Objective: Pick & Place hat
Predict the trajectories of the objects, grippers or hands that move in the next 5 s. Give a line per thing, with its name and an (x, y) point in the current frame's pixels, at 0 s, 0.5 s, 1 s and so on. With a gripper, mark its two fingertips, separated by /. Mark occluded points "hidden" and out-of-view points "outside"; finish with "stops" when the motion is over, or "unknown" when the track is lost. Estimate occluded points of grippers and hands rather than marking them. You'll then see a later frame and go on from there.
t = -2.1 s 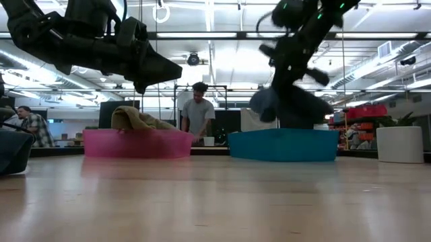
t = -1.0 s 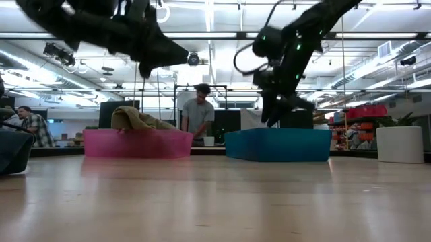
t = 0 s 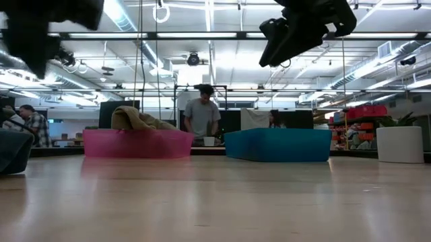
dark blue beanie: (9, 153) (9, 153) (20, 155) (127, 103) (209, 94) (204, 94) (216, 98) (244, 59) (281, 96) (280, 123) (280, 128)
robot's left gripper: (45, 76)/(44, 58) outside outside (139, 92)/(139, 92) (198, 81)/(198, 81) (198, 81)/(198, 80) (203, 81)/(205, 81) (199, 49)/(206, 51) (193, 44)/(200, 45) (190, 50)/(197, 52) (190, 51)/(197, 54)
robot's right gripper: (271, 65)/(262, 65) (261, 64)/(252, 64) (245, 50)/(237, 50) (199, 32)/(191, 41) (204, 83)/(201, 82) (212, 97)/(212, 96) (220, 104)/(220, 103) (251, 59)/(252, 58) (290, 88)/(291, 87) (282, 127)/(282, 125) (280, 137)/(283, 130)

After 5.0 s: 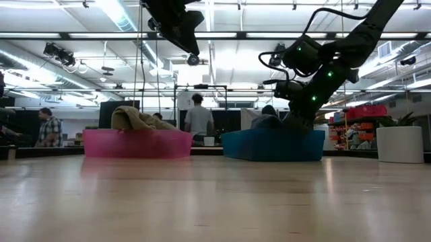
robot's left gripper: (190, 51)/(197, 54) (190, 52)/(197, 54) (190, 51)/(197, 54) (190, 51)/(197, 54) (190, 52)/(197, 54) (190, 52)/(197, 54) (190, 52)/(197, 54) (182, 37)/(189, 38) (151, 4)/outside (128, 17)/(126, 9) (118, 22)/(114, 17)
robot's right gripper: (280, 137)/(283, 130) (275, 115)/(280, 110) (263, 112)/(266, 112) (268, 152)/(268, 152) (268, 103)/(268, 103) (271, 132)/(271, 132) (274, 130)/(277, 128) (286, 65)/(290, 68) (309, 16)/(309, 26) (336, 7)/(331, 20) (349, 26)/(342, 38)

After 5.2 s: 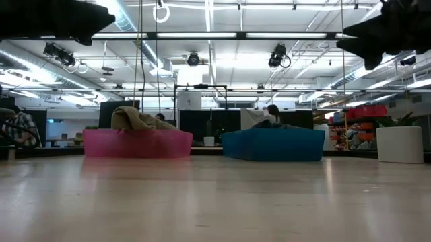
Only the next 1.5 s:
robot's left gripper: (115, 16)/(107, 9) (119, 36)/(113, 31) (120, 54)/(114, 49) (119, 73)/(111, 68)
robot's right gripper: (343, 33)/(337, 44) (337, 52)/(331, 63) (336, 56)/(330, 65) (336, 56)/(330, 65)

